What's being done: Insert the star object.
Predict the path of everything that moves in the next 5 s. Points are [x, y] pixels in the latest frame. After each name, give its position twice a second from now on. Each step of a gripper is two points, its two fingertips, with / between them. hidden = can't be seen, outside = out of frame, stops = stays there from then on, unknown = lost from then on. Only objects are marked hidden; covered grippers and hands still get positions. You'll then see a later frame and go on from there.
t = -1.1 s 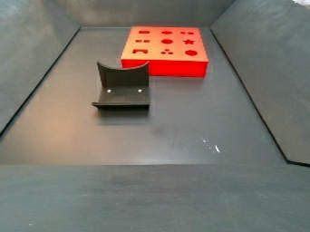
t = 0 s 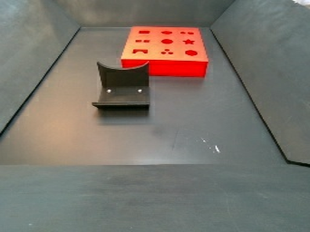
red star peg: hidden [167, 2] [178, 6] [182, 12] [189, 14] [191, 19] [191, 22] [190, 24] [188, 26] [186, 30] [185, 34]
robot gripper: outside outside outside [179, 8]/[190, 7] [186, 12]/[197, 11] [187, 17]/[199, 16] [187, 20]/[199, 19] [187, 22]/[198, 21] [185, 23]/[196, 23] [182, 28]/[194, 27] [180, 32]/[192, 32]

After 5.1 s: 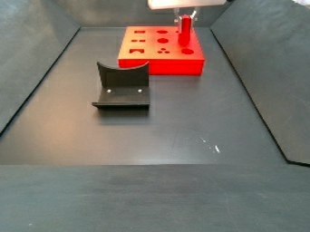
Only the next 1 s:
red star peg: [185, 35] [181, 39] [180, 40]
robot gripper: [180, 33]/[191, 32] [176, 37]/[188, 37] [175, 39]/[187, 39]

